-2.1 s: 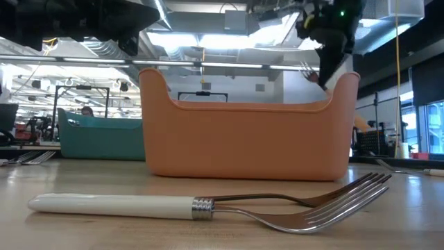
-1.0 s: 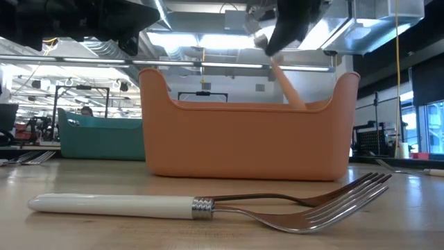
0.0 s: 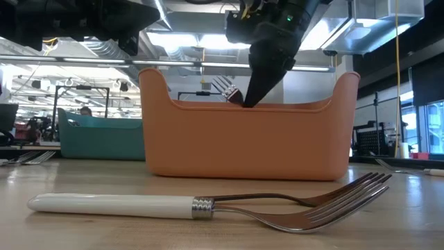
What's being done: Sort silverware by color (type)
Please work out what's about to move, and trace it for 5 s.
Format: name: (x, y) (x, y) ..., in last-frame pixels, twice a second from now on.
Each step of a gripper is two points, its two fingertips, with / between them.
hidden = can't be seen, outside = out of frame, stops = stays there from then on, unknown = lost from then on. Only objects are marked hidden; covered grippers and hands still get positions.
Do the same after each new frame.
white-handled fork: (423, 171) (423, 171) (423, 171) (423, 171) (423, 171) (423, 171) (418, 164) (405, 149) (331, 93) (276, 72) (221, 51)
robot's left gripper: (158, 13)/(158, 13) (158, 12)/(158, 12) (155, 8)/(154, 8) (158, 12)/(157, 12) (157, 12)/(157, 11) (156, 11)/(156, 11) (156, 10)/(156, 10) (160, 21)/(155, 14) (165, 33)/(159, 18) (165, 34)/(161, 22) (194, 32)/(193, 20)
robot's right gripper: (247, 108)/(247, 108) (258, 100)/(257, 102) (310, 35)/(302, 41) (379, 91)/(378, 94) (416, 152)/(420, 151) (433, 173)/(437, 171) (436, 178)/(437, 178) (407, 149)/(407, 149) (327, 90)/(327, 91) (263, 46)/(264, 47) (218, 49)/(219, 50)

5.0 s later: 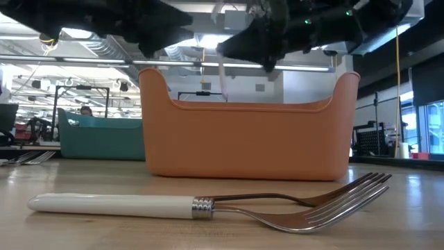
white-handled fork: (221, 51) (209, 47) (199, 42) (194, 38) (172, 32) (144, 47) (130, 80) (123, 99) (118, 111) stops
robot's left gripper: (194, 32)/(193, 20) (203, 22)/(201, 8) (202, 16)/(201, 15) (200, 14)/(199, 12) (174, 18)/(174, 17) (148, 42)/(149, 42) (135, 79)/(136, 79) (130, 98)/(131, 98) (126, 109)/(127, 109) stops
robot's right gripper: (218, 49)/(219, 50) (199, 40)/(200, 41) (197, 36)/(198, 37) (217, 27)/(218, 35) (279, 8)/(273, 18) (264, 13)/(263, 21) outside/(243, 6) outside outside/(237, 2) stops

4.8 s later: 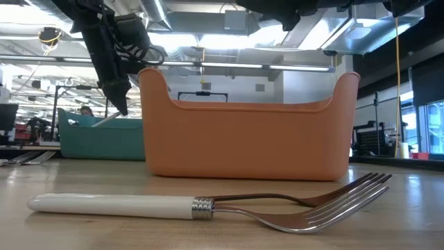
robot's left gripper: (126, 112)/(127, 112) (126, 113)/(126, 114) (120, 130)/(120, 130) (121, 134)/(122, 136) (121, 99)/(124, 101) (126, 75)/(126, 70) (104, 90)/(103, 82) (43, 132)/(46, 132) (15, 146)/(16, 150) outside outside
robot's right gripper: outside/(237, 2) outside/(237, 3) outside/(237, 6) outside/(237, 7) outside/(237, 7) outside/(238, 8) outside/(238, 8) outside/(238, 9) (239, 0)/(238, 12) stops

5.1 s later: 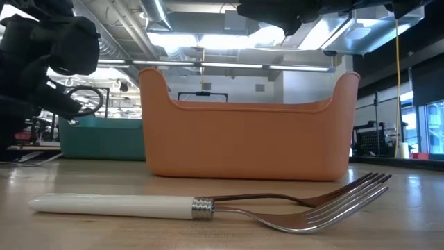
white-handled fork: (10, 162) (43, 116) (109, 76) (120, 90) (119, 115) hidden hidden hidden hidden hidden hidden
robot's left gripper: outside (61, 115)/(59, 114) (117, 74)/(117, 75) (127, 87)/(127, 88) (128, 112)/(129, 114) (120, 123)/(121, 126) (122, 107)/(125, 111) (79, 106)/(84, 105) (36, 128)/(40, 129) (6, 141)/(7, 145) outside
robot's right gripper: (239, 1)/(238, 12) (239, 1)/(238, 12) (239, 1)/(238, 13) (239, 2)/(238, 13) (240, 6)/(239, 16) (239, 8)/(239, 18) (239, 11)/(240, 20) stops

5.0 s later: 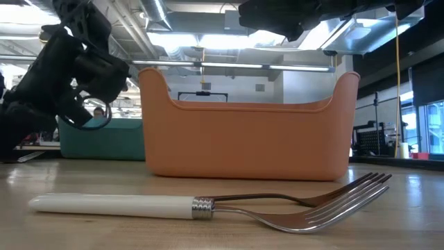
robot's left gripper: outside outside outside outside outside outside outside outside (18, 152)/(18, 152) (29, 133)/(29, 133) (2, 152)/outside

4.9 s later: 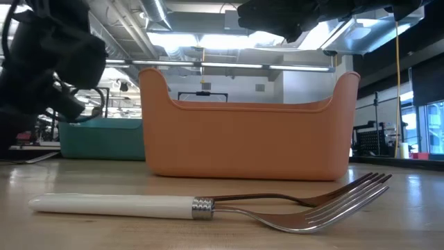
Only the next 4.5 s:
dark all-metal fork: (10, 162) (17, 158) (25, 155) (40, 134) (77, 75) (115, 30) (133, 32) (152, 33) (168, 41) (180, 56)
robot's left gripper: (1, 151)/outside outside outside (34, 138)/(34, 139) (84, 77)/(83, 77) (148, 12)/(147, 11) (164, 24)/(164, 23) (169, 22)/(169, 21) (178, 34)/(178, 33) (188, 51)/(188, 51)
robot's right gripper: (239, 15)/(239, 24) (239, 15)/(239, 24) (239, 15)/(239, 24) (239, 15)/(239, 25) (239, 19)/(240, 28) (250, 82)/(253, 88) (247, 101)/(251, 102) (250, 106)/(253, 105) (248, 98)/(252, 97) (248, 102)/(254, 102)

